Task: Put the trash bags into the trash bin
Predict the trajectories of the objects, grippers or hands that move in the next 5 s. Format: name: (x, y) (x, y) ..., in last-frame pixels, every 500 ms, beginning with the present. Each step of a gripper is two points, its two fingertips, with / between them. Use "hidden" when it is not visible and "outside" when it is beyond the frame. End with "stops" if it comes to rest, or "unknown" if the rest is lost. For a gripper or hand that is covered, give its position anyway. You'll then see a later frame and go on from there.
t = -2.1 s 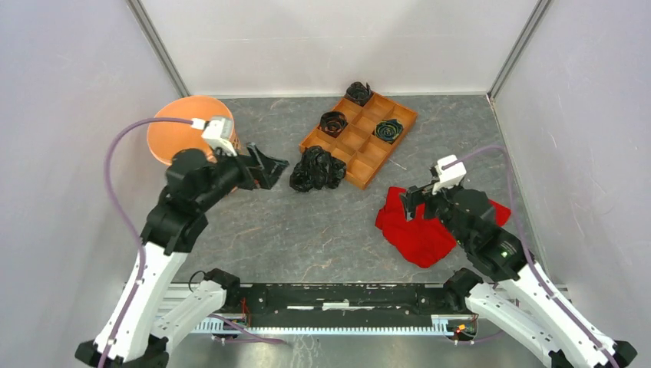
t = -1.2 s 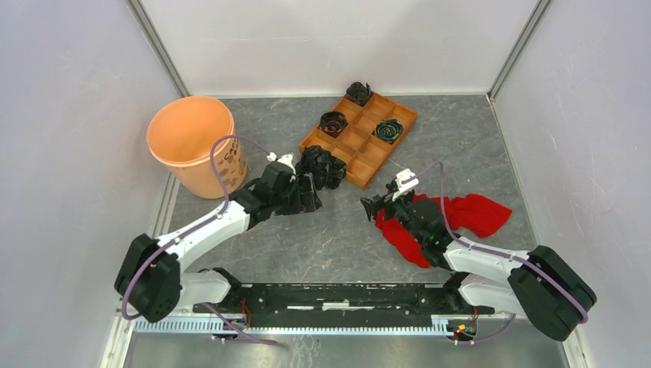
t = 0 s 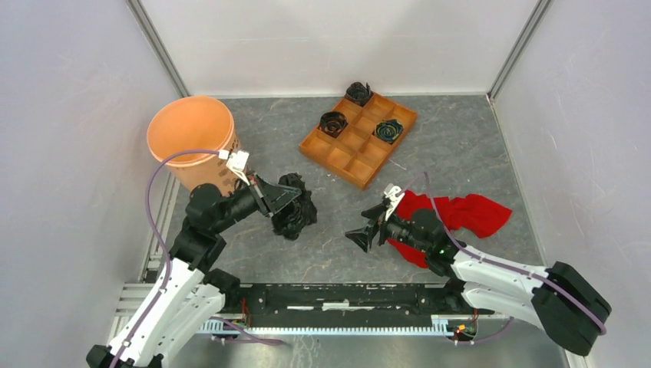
black trash bag: (294, 207) (301, 224) (310, 224) (316, 224) (333, 211) (352, 211) (350, 210) (334, 197) (340, 181) (332, 208) (337, 206)
robot's left gripper: (301, 189)/(301, 189) (310, 188)/(310, 188) (311, 199)/(311, 199) (308, 204)/(308, 204) (295, 206)/(311, 204) (321, 239)/(338, 237) (344, 233)/(347, 233) (299, 194)/(299, 194) (296, 190)/(296, 190) (288, 210)/(292, 210) (281, 192)/(310, 193)
robot's right gripper: (345, 233)/(360, 214) (341, 236)/(353, 216) (335, 236)/(351, 219) (296, 229)/(315, 214) (357, 215)/(357, 215) (369, 220)/(369, 220) (368, 224)/(368, 224) (373, 210)/(373, 210) (364, 211)/(364, 211) (368, 212)/(368, 212) (384, 227)/(384, 227)

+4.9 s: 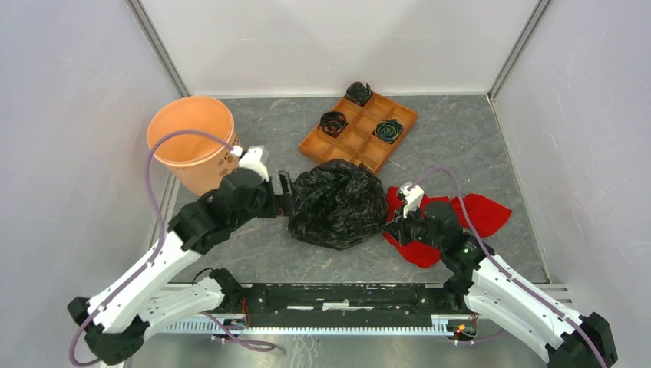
black trash bag: (337, 204) (342, 215) (344, 216) (338, 188) (322, 88) (333, 205) (331, 164) (327, 127) (314, 188) (310, 221) (321, 230)
robot's left gripper: (274, 199)/(303, 198) (323, 199)/(346, 212) (332, 198)/(341, 204) (323, 165)/(323, 165) (238, 88)/(238, 88) (285, 192)/(285, 192) (281, 204)/(281, 204) (268, 124)/(268, 124) (259, 179)/(259, 179) (305, 156)/(305, 156) (320, 171)/(320, 171)
robot's right gripper: (382, 227)/(382, 227) (386, 224)/(386, 224) (388, 227)/(388, 227) (382, 197)/(382, 197) (386, 118)/(386, 118) (374, 197)/(374, 197) (373, 223)/(373, 223) (356, 147)/(356, 147) (363, 204)/(363, 204) (342, 182)/(342, 182) (334, 186)/(335, 185)

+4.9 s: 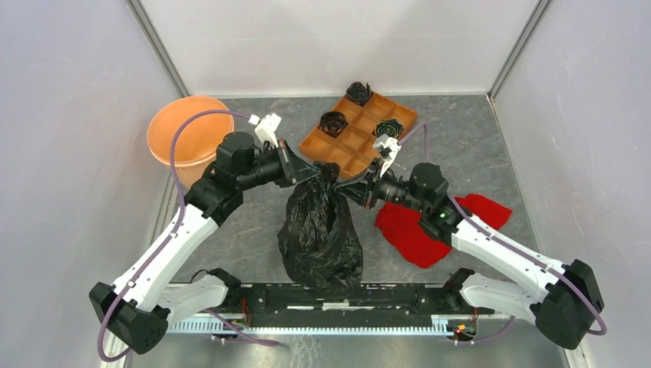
black trash bag: (320, 232) (322, 214) (322, 214) (334, 209) (377, 203) (385, 212) (385, 216) (403, 202) (407, 180) (352, 153) (315, 156)
orange trash bin: (196, 146) (196, 146) (196, 146) (196, 146) (196, 146) (196, 149) (204, 165) (271, 178) (310, 186) stops
robot's left gripper: (320, 171)/(320, 171) (322, 169)/(322, 169) (324, 169)/(324, 169) (276, 152)/(302, 145) (218, 125)/(249, 116) (218, 131)/(239, 125) (235, 139)/(236, 139) (315, 184)/(316, 184) (339, 196)/(357, 207) (254, 176)/(270, 194) (250, 168)/(270, 183)
robot's right gripper: (335, 187)/(336, 186) (329, 183)/(332, 179) (303, 192)/(325, 176) (351, 184)/(351, 184) (394, 186)/(394, 186) (391, 193)/(391, 193) (400, 192)/(400, 192) (409, 180)/(409, 180) (418, 162)/(418, 162) (312, 116)/(312, 116) (293, 140)/(293, 140)

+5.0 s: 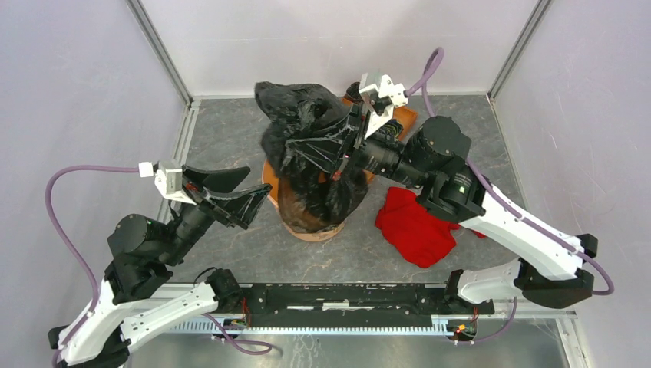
black trash bag: (313, 158) (316, 174) (325, 180) (327, 186) (326, 173) (325, 170) (320, 170) (321, 171) (320, 173) (318, 173) (309, 174)
robot's left gripper: (252, 167)/(272, 183) (232, 161)/(252, 181) (281, 141)/(316, 143) (298, 179)/(324, 180) (282, 158)/(310, 161) (314, 190)/(324, 201) (291, 174)/(309, 176) (294, 176)/(312, 177) (288, 155)/(309, 155) (303, 176)/(308, 176) (282, 182)/(282, 182)
robot's right gripper: (288, 139)/(288, 139) (326, 157)/(326, 157) (346, 150)/(346, 150) (333, 143)/(333, 143) (332, 133)/(332, 133) (322, 133)/(322, 133) (313, 141)/(313, 141) (316, 144)/(316, 144) (314, 147)/(314, 147) (313, 149)/(314, 148) (315, 160)/(339, 138)

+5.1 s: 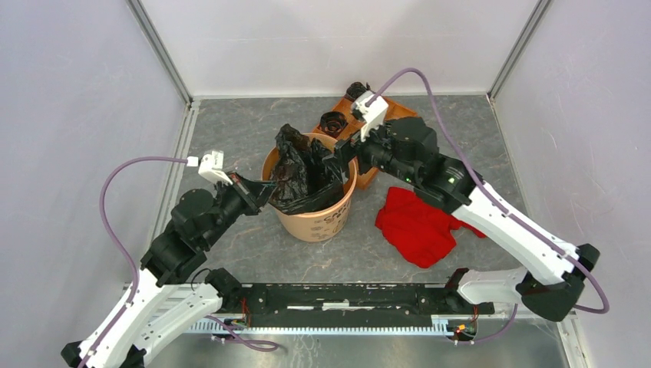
black trash bag: (306, 174) (304, 176) (301, 177) (305, 178) (308, 180) (308, 180) (306, 187) (309, 194) stops
robot's left gripper: (277, 181)/(277, 181) (273, 183)/(273, 183) (270, 187)/(270, 187) (262, 214)/(272, 213) (240, 182)/(268, 173) (251, 178)/(263, 176) (260, 191)/(260, 191) (262, 203)/(262, 203) (253, 207)/(253, 207) (227, 214)/(247, 199) (268, 172)/(297, 185)
robot's right gripper: (325, 157)/(351, 135) (321, 169)/(343, 155) (328, 156)/(328, 156) (359, 159)/(359, 159) (351, 162)/(351, 162) (354, 161)/(354, 161) (347, 180)/(373, 166) (360, 191)/(366, 188) (365, 184)/(378, 178) (372, 194)/(396, 174) (342, 181)/(348, 152)

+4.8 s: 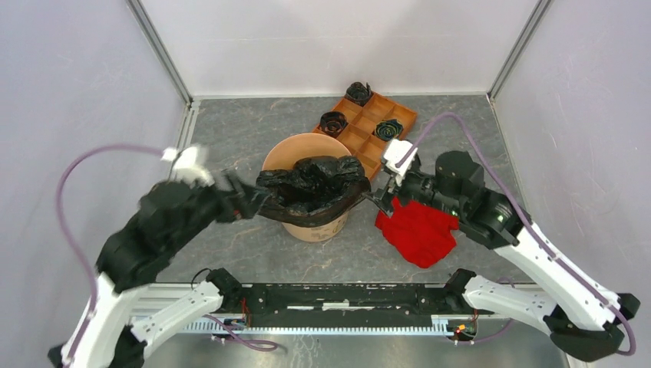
black trash bag: (311, 190) (309, 191) (310, 192) (316, 190) (319, 187) (319, 187) (319, 187) (320, 185) (314, 177) (309, 172) (306, 175)
robot's left gripper: (241, 193)/(269, 190) (276, 159)/(298, 186) (294, 164)/(310, 193) (292, 166)/(309, 192) (281, 165)/(302, 191) (276, 160)/(301, 184) (292, 166)/(308, 190) (295, 163)/(295, 163) (265, 121)/(265, 121) (259, 120)/(259, 120) (256, 142)/(256, 142)
robot's right gripper: (363, 191)/(380, 161) (341, 186)/(339, 159) (334, 178)/(334, 178) (345, 160)/(345, 160) (357, 150)/(357, 150) (357, 148)/(357, 148) (355, 148)/(355, 148) (360, 144)/(360, 144) (361, 141)/(361, 141) (353, 137)/(353, 137) (351, 155)/(355, 152)

